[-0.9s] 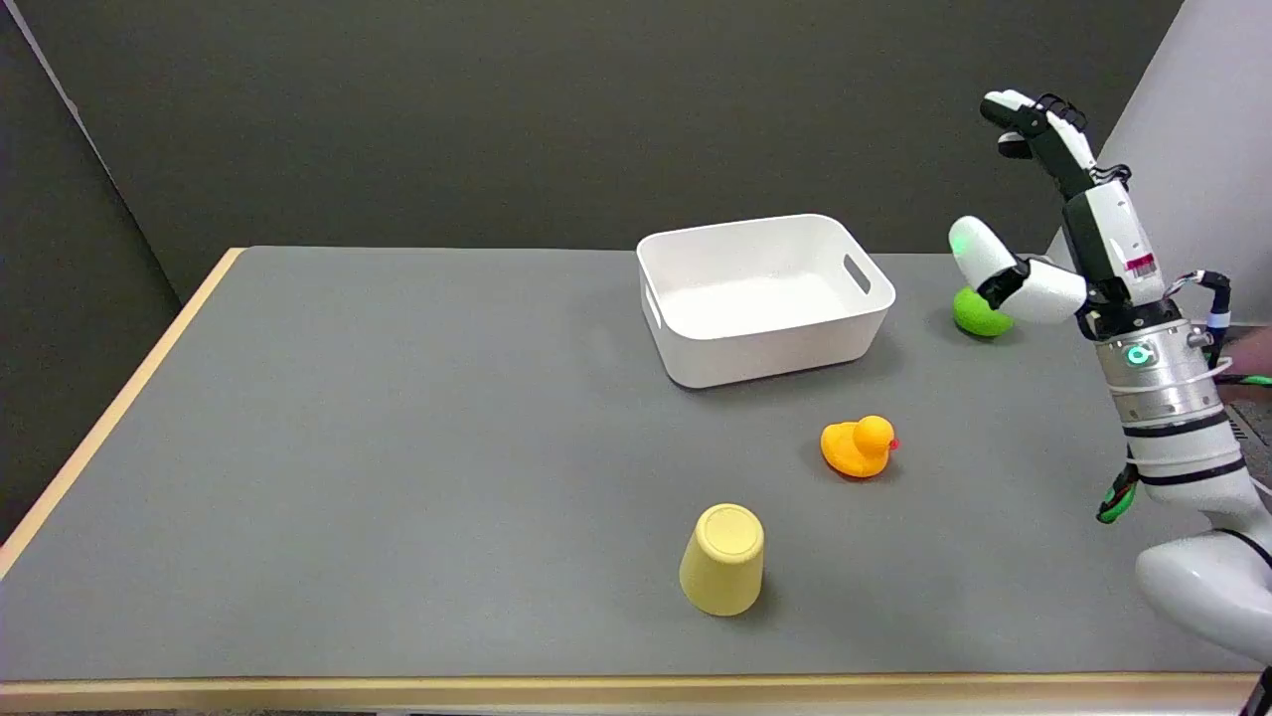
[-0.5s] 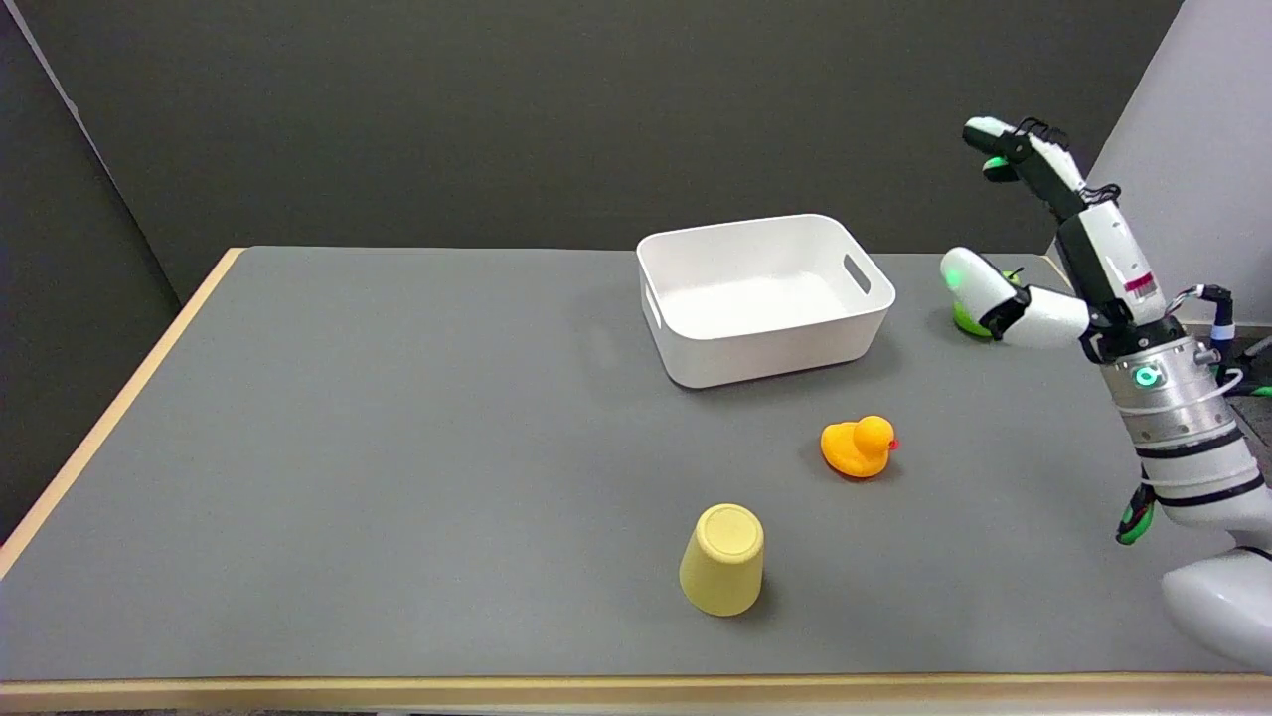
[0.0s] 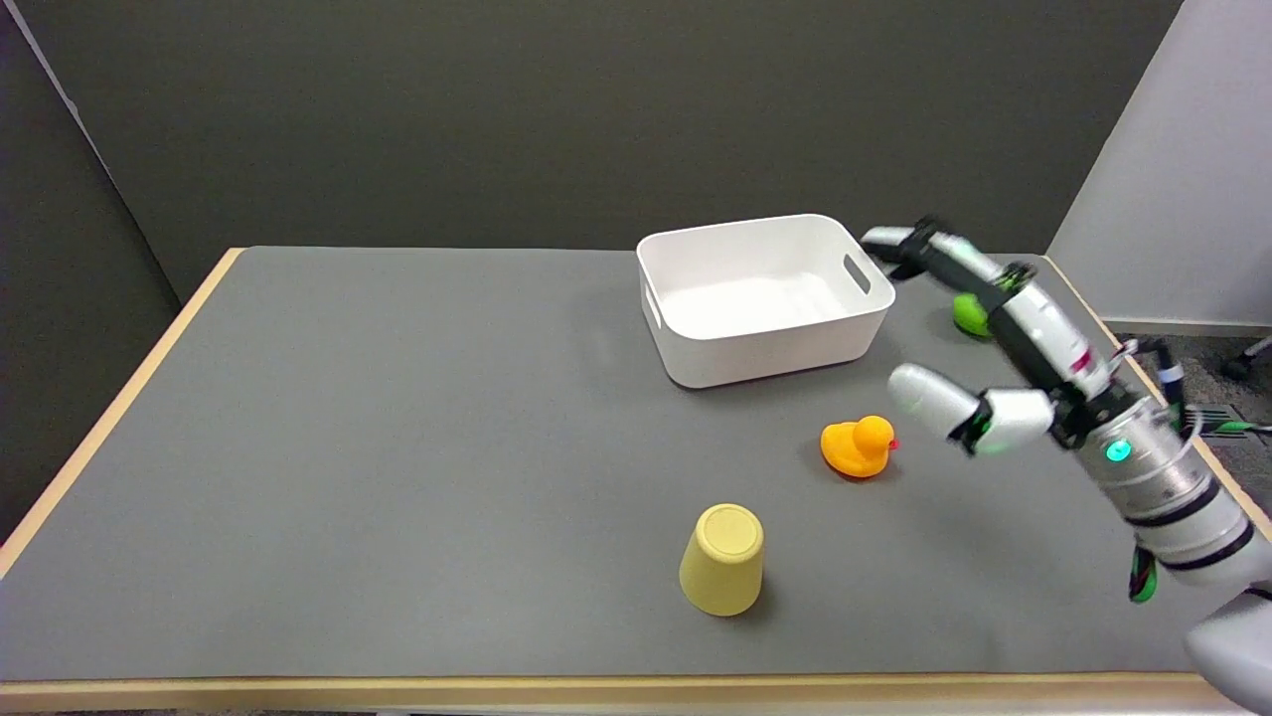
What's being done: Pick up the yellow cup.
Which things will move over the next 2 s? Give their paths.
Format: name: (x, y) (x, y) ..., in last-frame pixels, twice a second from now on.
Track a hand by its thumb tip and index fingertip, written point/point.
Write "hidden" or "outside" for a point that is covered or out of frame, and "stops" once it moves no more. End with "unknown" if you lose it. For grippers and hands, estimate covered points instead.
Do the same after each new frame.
white robot hand: (898, 376)/(869, 241) (779, 517)/(718, 380) (729, 561)/(666, 437) (712, 591)/(650, 475) (724, 589)/(667, 499)

